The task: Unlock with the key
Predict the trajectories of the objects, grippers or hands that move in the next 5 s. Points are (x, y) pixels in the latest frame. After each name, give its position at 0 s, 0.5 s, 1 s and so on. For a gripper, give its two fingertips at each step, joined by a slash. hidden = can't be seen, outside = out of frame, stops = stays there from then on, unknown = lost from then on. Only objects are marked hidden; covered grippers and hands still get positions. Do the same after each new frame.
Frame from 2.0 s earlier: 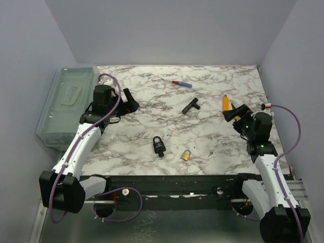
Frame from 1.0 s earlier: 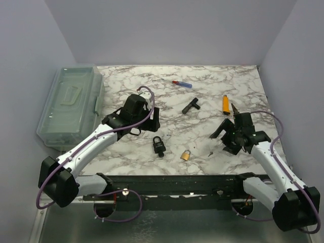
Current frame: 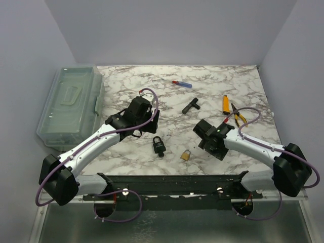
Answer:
small silver key: (211, 154) (211, 154) (211, 154) (211, 154) (210, 154) (209, 153) (209, 150) (203, 131) (203, 119) (206, 114) (208, 115)
robot's left gripper: (144, 123)/(157, 127) (143, 123)/(156, 126) (143, 124)/(156, 127) (143, 124)/(155, 127) (142, 123)/(155, 127) (142, 123)/(155, 126) (142, 123)/(155, 126) (157, 126)/(166, 125) (183, 126)/(186, 123) (199, 122)/(201, 120) (206, 116)/(207, 115)
robot's right gripper: (205, 148)/(218, 156) (212, 149)/(219, 154) (210, 147)/(215, 151) (209, 149)/(213, 152) (208, 151)/(212, 153) (210, 151)/(210, 151) (209, 148)/(209, 148) (204, 128)/(204, 128) (205, 112)/(205, 112) (209, 110)/(209, 110) (210, 111)/(210, 111)

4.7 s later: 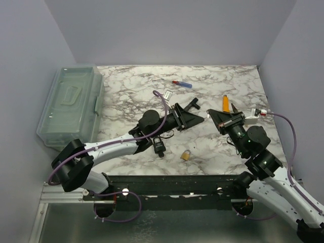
small silver key: (208, 114) (208, 115) (208, 115) (208, 116) hidden hidden (167, 157) (169, 158) (170, 157) (170, 157) hidden
robot's left gripper: (202, 119)/(203, 118) (208, 118)/(209, 117) (209, 117)/(209, 117) (202, 124)/(202, 124) (174, 141)/(174, 141) (161, 151)/(161, 151) (165, 161)/(165, 161) (167, 162)/(167, 162) (168, 161)/(168, 161) stops
robot's right gripper: (210, 110)/(210, 110) (209, 111)/(209, 111) (210, 112)/(210, 112) (212, 112)/(215, 122) (200, 122)/(211, 124) (181, 148)/(185, 140) (177, 153)/(175, 146) (175, 154)/(173, 149) (172, 156)/(171, 152) (171, 158)/(170, 154) (170, 156)/(170, 156)

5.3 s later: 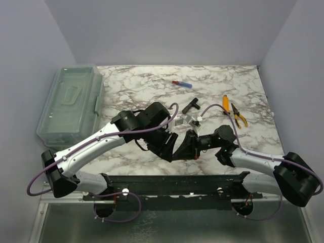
brass padlock: hidden (186, 155) (186, 155) (186, 155) (186, 155) (186, 155) (186, 155) (186, 155) (183, 131) (182, 126) (179, 122)
small silver key: hidden (175, 146) (199, 137) (208, 139) (216, 140) (218, 140) (219, 140) (220, 140) (223, 135) (216, 129) (208, 124)
robot's left gripper: (165, 156)/(172, 161) (157, 145)/(171, 154) (164, 141)/(178, 147) (175, 148)/(188, 153) (181, 153)/(193, 158) (183, 153)/(192, 157) (183, 154)/(191, 157) (185, 154)/(189, 155) (183, 131)/(188, 131) (185, 125)/(189, 124) (178, 121)/(183, 120)
robot's right gripper: (172, 157)/(172, 157) (177, 144)/(177, 144) (202, 138)/(202, 138) (216, 139)/(216, 139) (221, 141)/(221, 141) (221, 141)/(221, 141) (221, 141)/(221, 141) (223, 140)/(223, 140) (226, 135)/(226, 136) (219, 131)/(219, 131) (212, 124)/(212, 124)

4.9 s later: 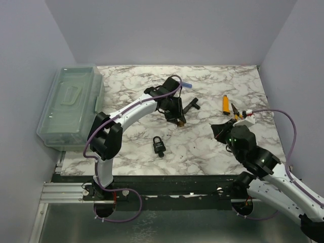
brass padlock: (181, 123) (172, 119) (170, 119) (169, 119) (165, 119) (166, 116) (173, 107) (173, 95) (159, 86) (153, 83) (152, 84)
small silver key: (211, 125) (197, 123) (180, 123) hidden (181, 136) (177, 139) (176, 127) (169, 121) (165, 107) (161, 99) (157, 98)
robot's left gripper: (180, 122)/(184, 121) (171, 119)/(176, 118) (168, 118)/(172, 116) (167, 119)/(171, 117) (162, 118)/(166, 117) (164, 116)/(169, 114) (173, 108)/(177, 106) (173, 94)/(174, 92) (158, 83)/(156, 82) (153, 82)/(151, 82) (152, 83)/(149, 83)
robot's right gripper: (214, 125)/(214, 125) (200, 123)/(200, 123) (181, 121)/(181, 121) (175, 122)/(175, 122) (185, 129)/(185, 129) (179, 140)/(179, 140) (180, 126)/(180, 126) (168, 123)/(168, 123) (166, 106)/(166, 106) (162, 99)/(162, 99) (157, 99)/(157, 99)

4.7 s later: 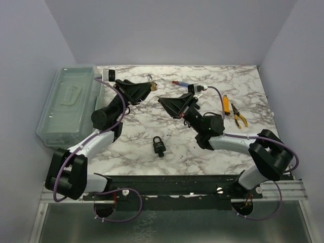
brass padlock: (152, 83) (151, 84) (150, 85) (149, 86) (149, 86) (147, 84) (147, 85) (150, 90) (151, 94) (155, 104) (168, 122)
small silver key: (158, 98) (156, 98) (154, 98) (154, 97) (154, 96) (152, 94) (152, 92) (154, 88) (161, 94) (176, 111) (187, 124)
robot's left gripper: (153, 82)/(150, 82) (152, 83)/(149, 84) (150, 84)/(148, 84) (150, 85)/(148, 85) (150, 85)/(147, 86) (148, 83)/(146, 84) (147, 83)/(146, 85) (151, 88)/(151, 92) (150, 90)/(151, 95) (153, 104)/(155, 105) (173, 122)/(176, 121)
robot's right gripper: (159, 99)/(159, 99) (156, 99)/(156, 99) (155, 99)/(155, 99) (155, 97)/(155, 97) (154, 97)/(154, 97) (152, 93)/(152, 93) (152, 91)/(152, 91) (153, 88)/(153, 88) (158, 91)/(158, 91) (179, 106)/(179, 106) (189, 125)/(189, 125)

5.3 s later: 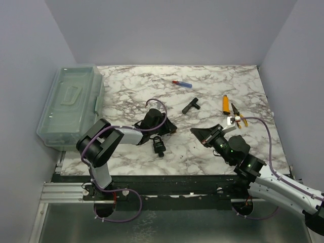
small silver key: (191, 131) (191, 134) (188, 132) (185, 129) (182, 128) (181, 128) (174, 139) (167, 151) (163, 156) (161, 159) (161, 160)
robot's left gripper: (172, 129)/(176, 127) (169, 129)/(182, 125) (173, 125)/(182, 126) (179, 128)/(182, 130) (182, 129)/(183, 130) (183, 130)/(183, 130) (179, 135)/(179, 135) (163, 154)/(163, 154) (159, 162)/(159, 162) stops
robot's right gripper: (192, 129)/(192, 129) (192, 130)/(192, 130) (191, 126)/(191, 126) (186, 122)/(186, 122) (183, 123)/(183, 123) (182, 123)/(183, 123) (186, 124)/(194, 121) (171, 151)/(174, 144) (167, 156)/(166, 150) (165, 160)/(163, 156) (164, 160)/(163, 158)

